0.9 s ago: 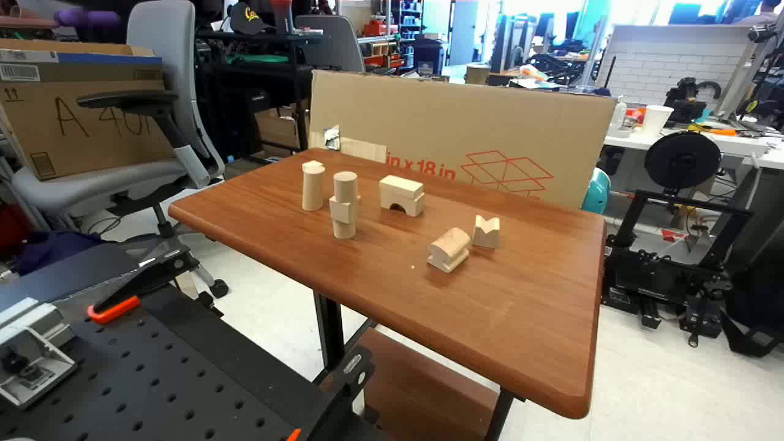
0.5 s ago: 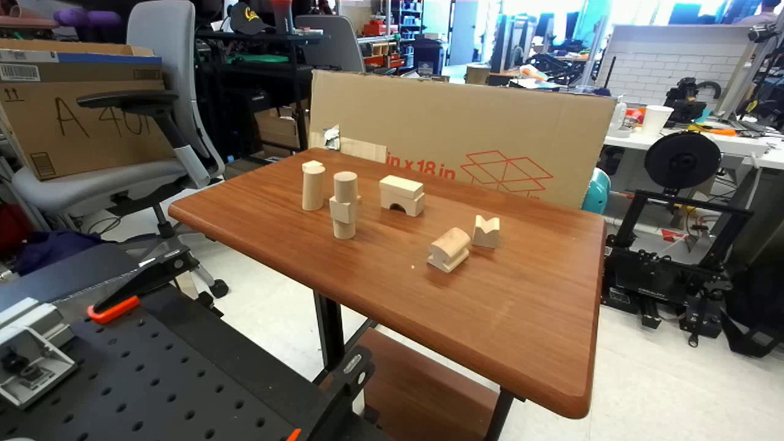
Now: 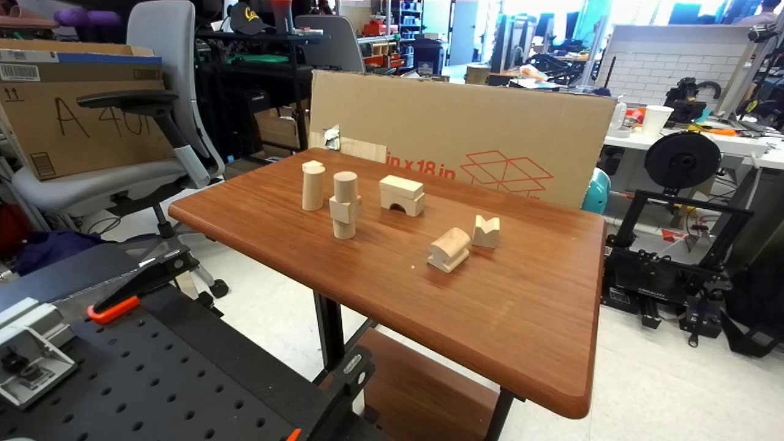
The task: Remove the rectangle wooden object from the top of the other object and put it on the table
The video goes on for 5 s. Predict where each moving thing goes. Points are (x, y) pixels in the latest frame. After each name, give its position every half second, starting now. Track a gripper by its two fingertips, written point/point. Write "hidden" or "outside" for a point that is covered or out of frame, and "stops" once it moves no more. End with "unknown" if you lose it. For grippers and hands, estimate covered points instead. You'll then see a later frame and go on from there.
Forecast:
gripper: outside outside (379, 7)/(309, 17) (418, 79)/(358, 72) (434, 125)/(376, 116) (424, 156)/(372, 145) (433, 180)/(381, 169) (434, 187)/(384, 176) (432, 187)/(382, 176) (418, 195)/(375, 186) (414, 186)/(380, 180)

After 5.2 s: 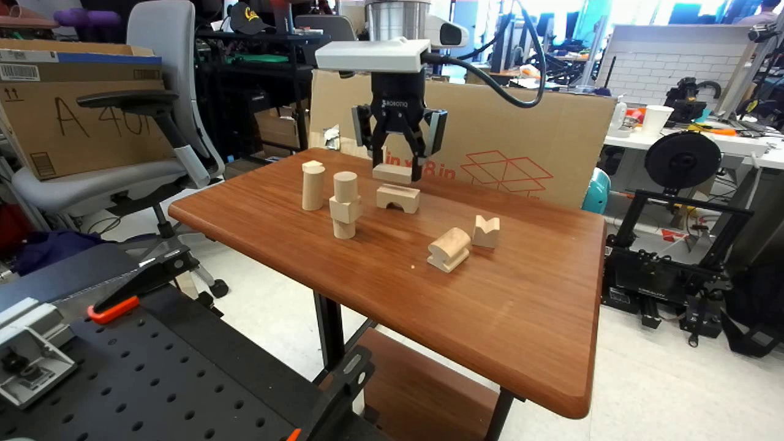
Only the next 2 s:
rectangular wooden block: (394, 174) (403, 155) (401, 172) (398, 179) (399, 180)
gripper: (414, 181)/(380, 175) (423, 157)/(390, 152) (418, 179)/(388, 174) (419, 183)/(386, 177) (433, 132)/(389, 128)

